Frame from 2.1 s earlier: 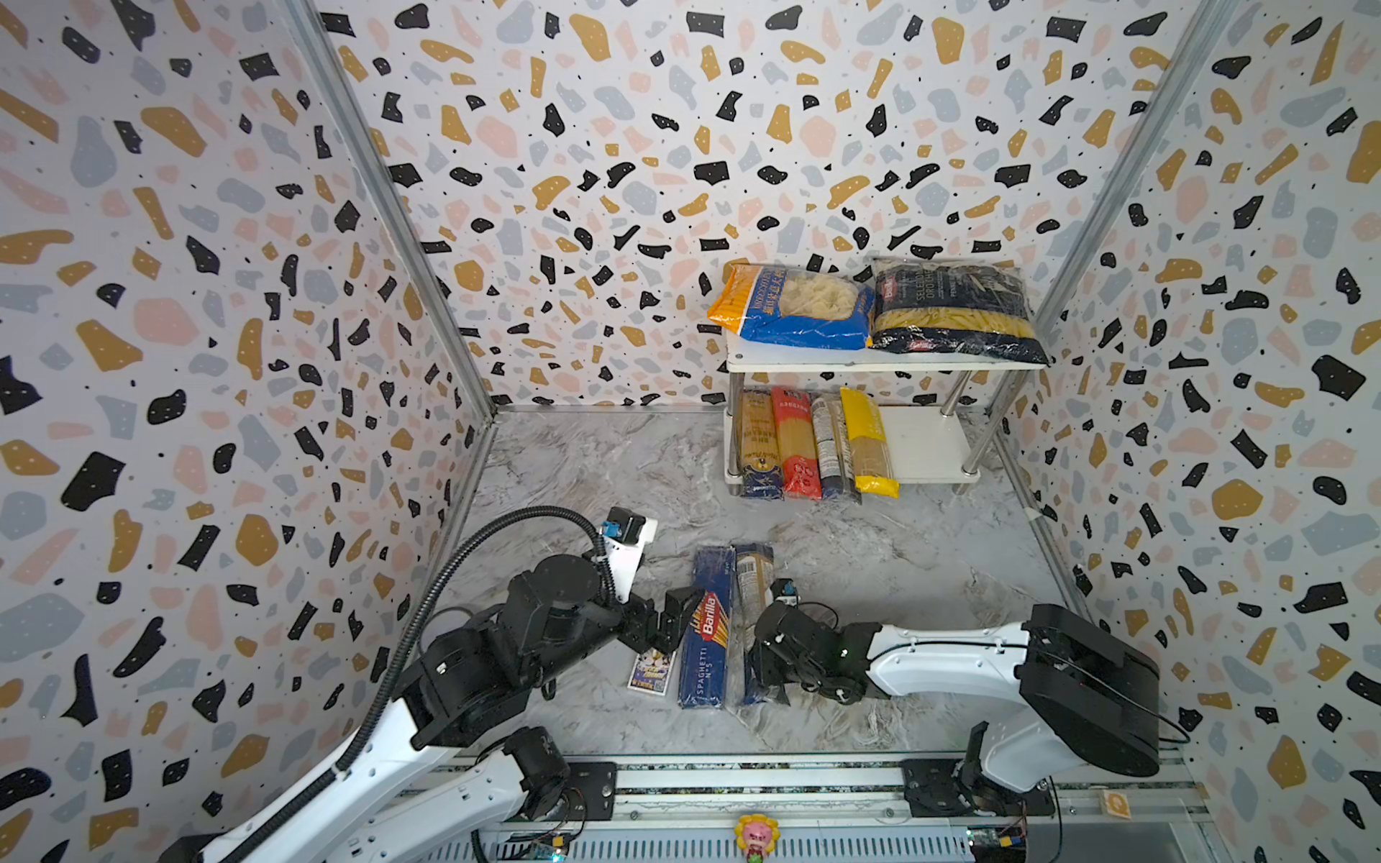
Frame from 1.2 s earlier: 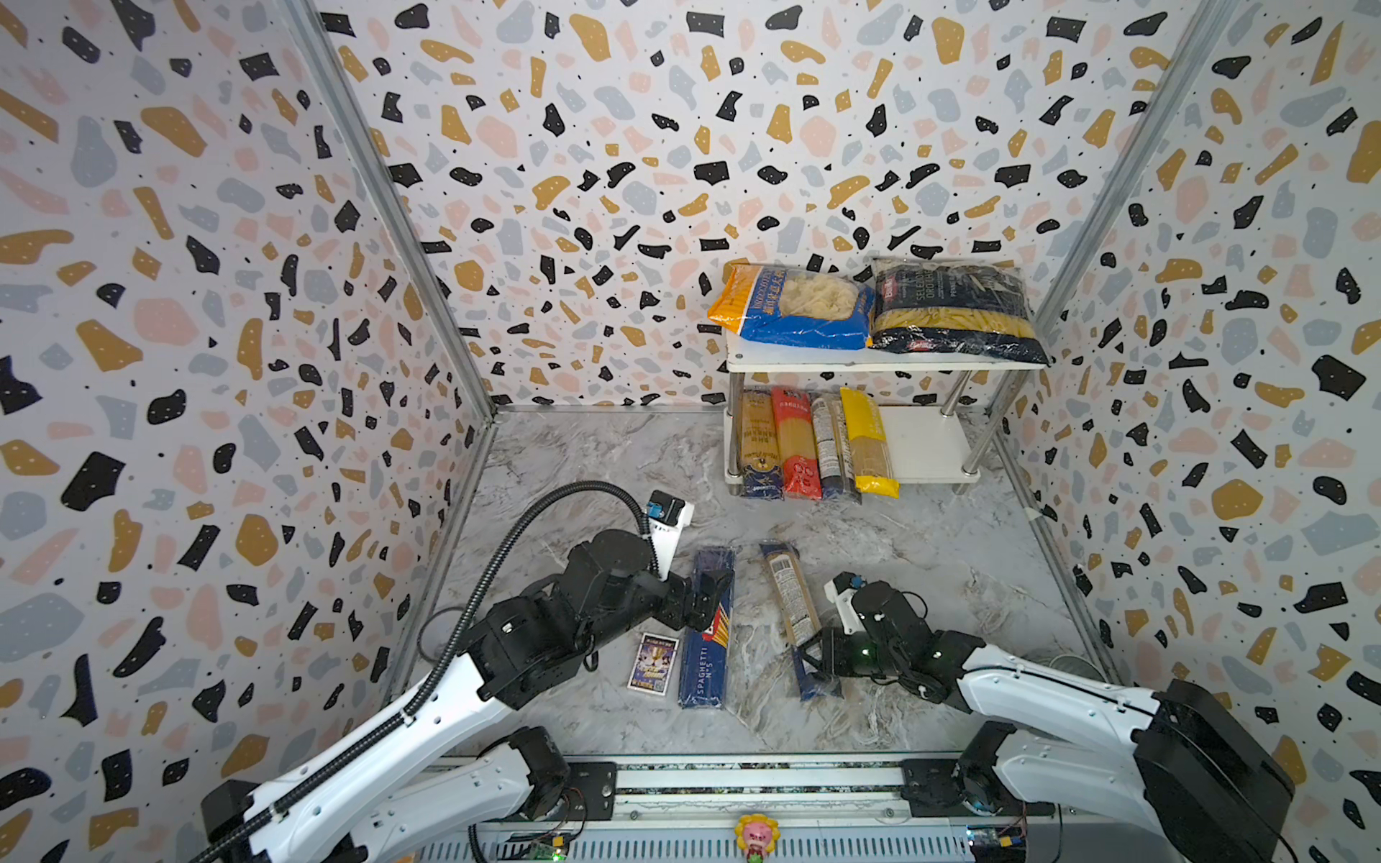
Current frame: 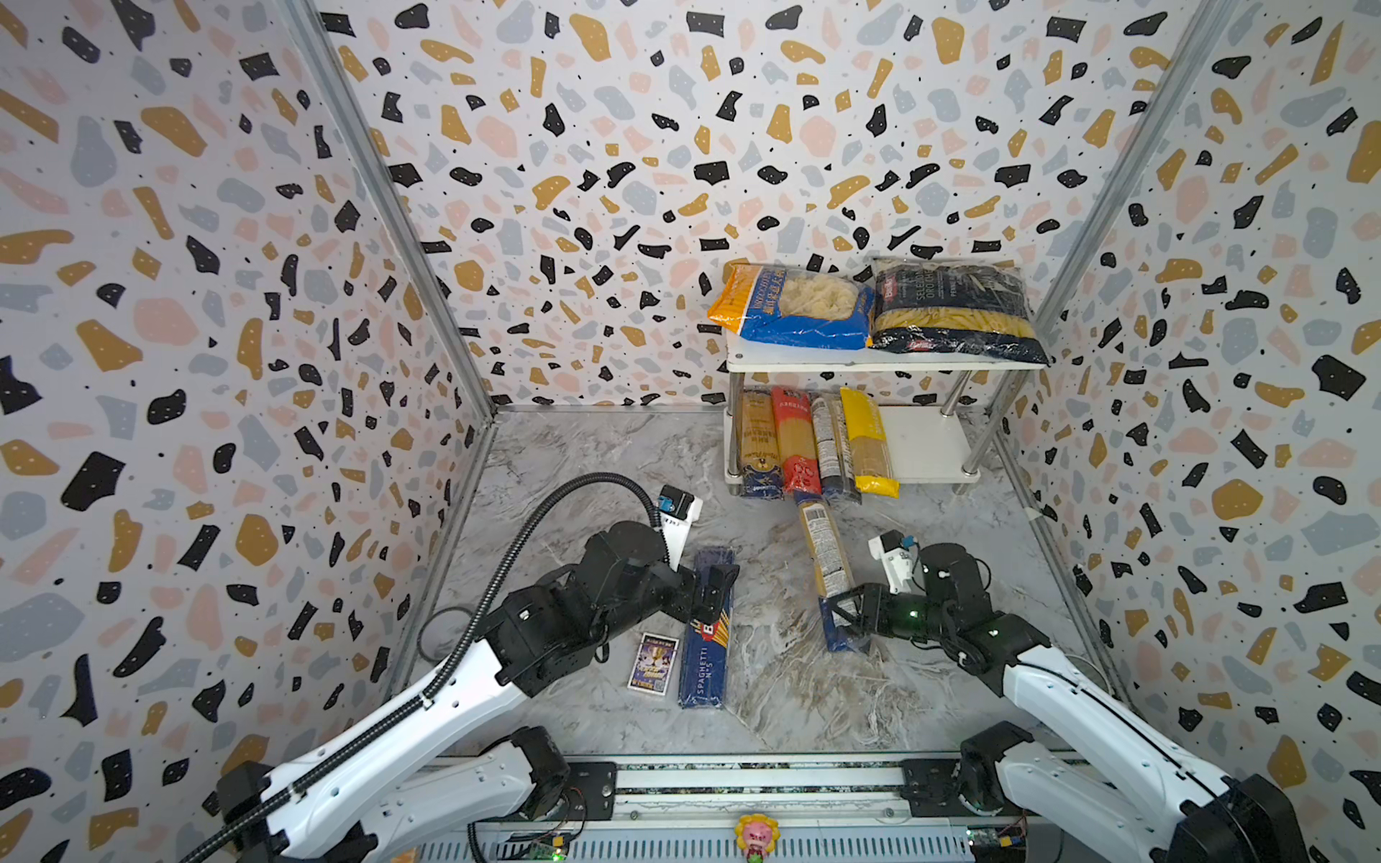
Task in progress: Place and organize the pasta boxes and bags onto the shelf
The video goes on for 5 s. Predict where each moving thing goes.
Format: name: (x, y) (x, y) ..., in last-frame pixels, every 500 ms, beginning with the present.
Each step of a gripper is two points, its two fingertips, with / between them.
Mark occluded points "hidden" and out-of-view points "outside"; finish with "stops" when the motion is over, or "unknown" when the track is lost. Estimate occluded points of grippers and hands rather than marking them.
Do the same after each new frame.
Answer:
clear and navy spaghetti bag: (831, 574) (878, 483) (901, 452) (914, 440) (911, 439) (902, 435) stops
robot's left gripper: (679, 543)/(736, 570) (692, 523)/(751, 552) (713, 520)/(769, 549) (711, 519)/(767, 549) (706, 518)/(763, 547) (701, 518)/(757, 547) (694, 517)/(751, 546) (670, 534)/(728, 561) (635, 549)/(695, 575) (613, 559)/(673, 584) (605, 561)/(665, 586)
robot's right gripper: (827, 599)/(836, 602) (871, 509)/(880, 513) (896, 473)/(907, 479) (915, 445)/(926, 450) (908, 455)/(919, 459) (897, 448)/(910, 452) (896, 438)/(922, 446) (894, 456)/(928, 465) (797, 536)/(836, 538) (713, 639)/(758, 631) (684, 663)/(729, 652)

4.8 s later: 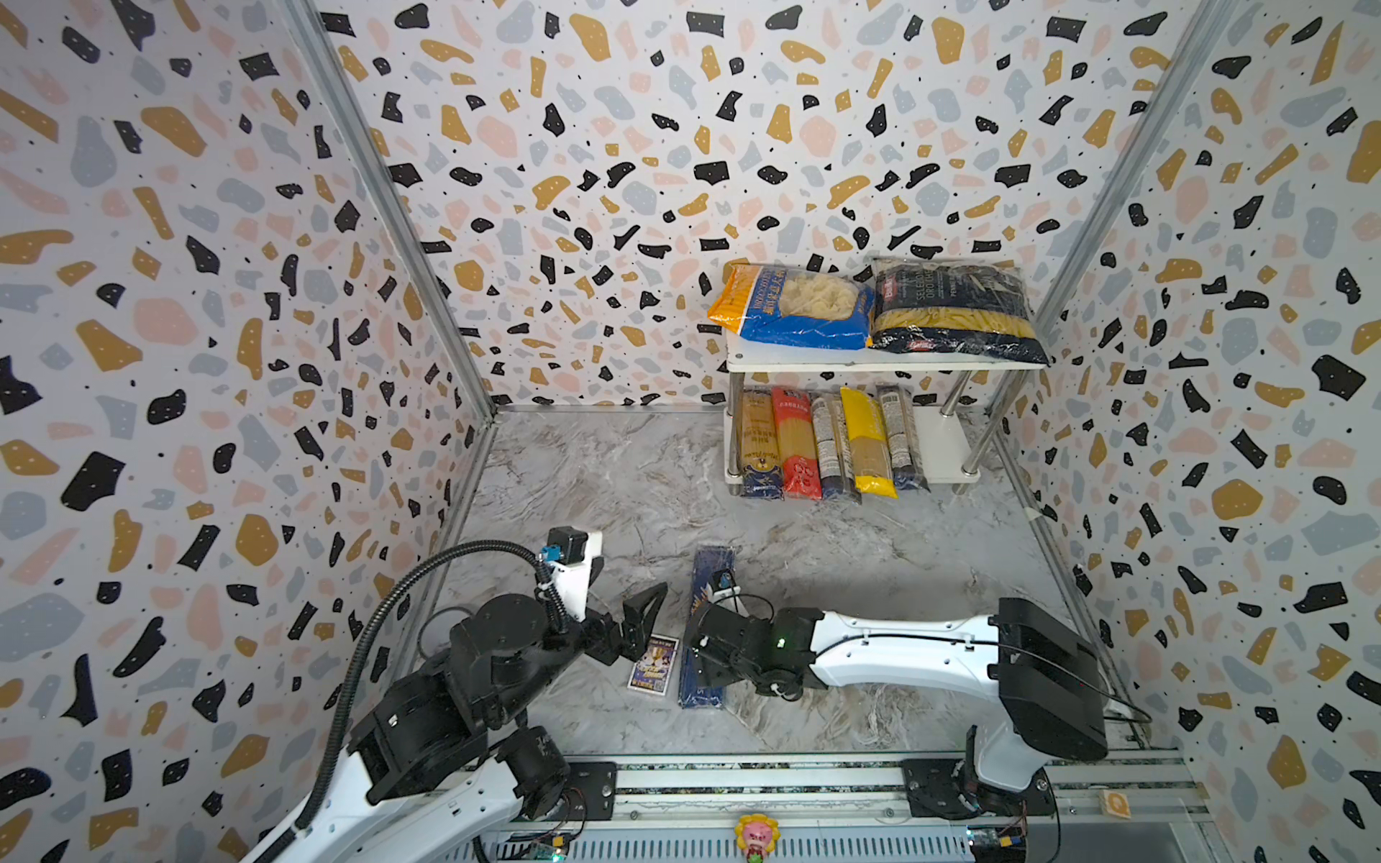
blue Barilla pasta box: (706, 626) (706, 626) (714, 625) (727, 624) (730, 621) (733, 618) (751, 618) (785, 613) (809, 587) (863, 507) (901, 478)
robot's left gripper: (607, 561)/(667, 586) (603, 561)/(663, 586) (606, 560)/(666, 585) (617, 557)/(677, 581) (622, 556)/(682, 580) (634, 548)/(695, 571) (659, 535)/(719, 557) (691, 524)/(750, 545) stops
robot's right gripper: (688, 656)/(734, 646) (679, 668)/(724, 657) (687, 660)/(731, 651) (709, 664)/(757, 652) (704, 668)/(750, 655) (721, 653)/(747, 648) (740, 652)/(757, 649) (778, 643)/(793, 643) (803, 616)/(815, 617) (850, 536)/(864, 539) (887, 500)/(904, 504)

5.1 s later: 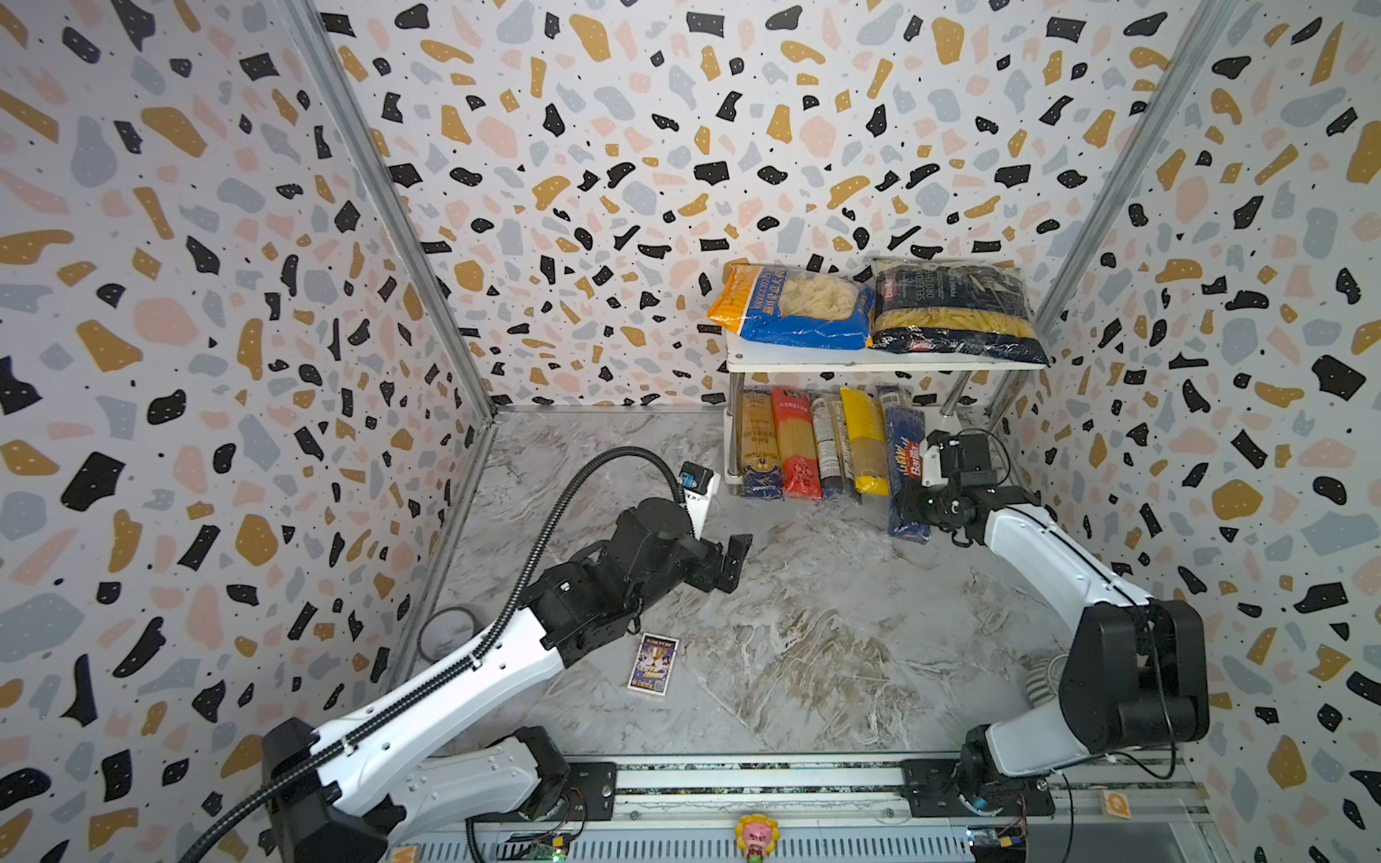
blue Barilla pasta box: (908, 472) (951, 443) (947, 434) (941, 433) stops
robot's left gripper: (690, 514)/(749, 539) (704, 515)/(760, 541) (704, 513)/(760, 539) (702, 509)/(758, 534) (703, 507)/(759, 531) (695, 503)/(751, 528) (647, 529)/(707, 543) (578, 553)/(642, 548) (564, 560)/(627, 552) (518, 574)/(581, 558) (515, 569)/(575, 552)
robot's right gripper: (896, 494)/(912, 498) (945, 455)/(962, 460) (940, 457)/(957, 460) (937, 447)/(953, 449) (932, 424)/(967, 428) (934, 433)/(971, 439) (897, 484)/(950, 490) (866, 527)/(921, 527) (876, 541)/(933, 538) (896, 540)/(954, 541) (924, 534)/(981, 541)

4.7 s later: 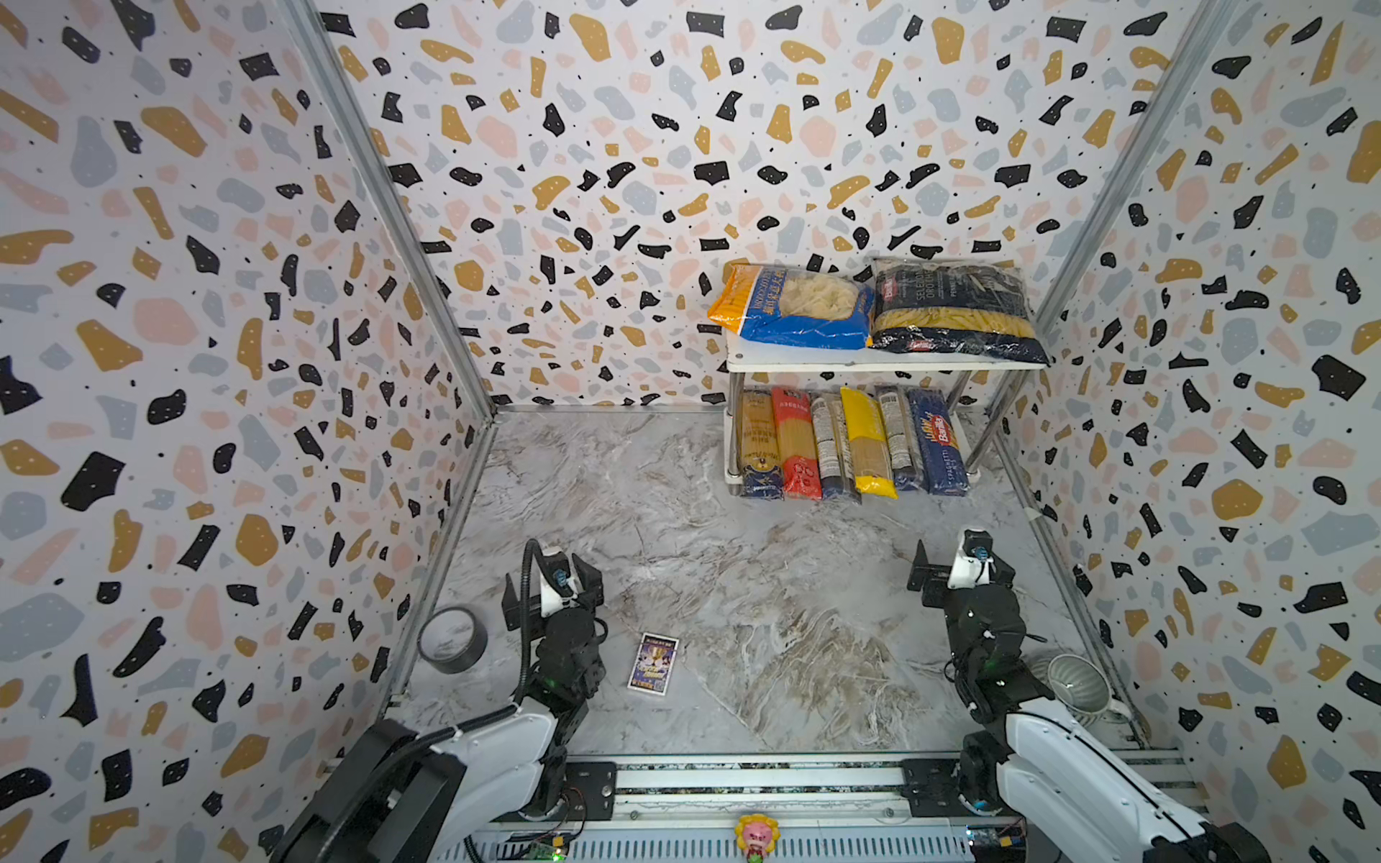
robot's left gripper: (509, 577)/(571, 558) (511, 564)/(571, 547) (512, 548)/(568, 532) stops
robot's right gripper: (923, 542)/(982, 549) (905, 540)/(960, 541) (905, 526)/(958, 526) stops

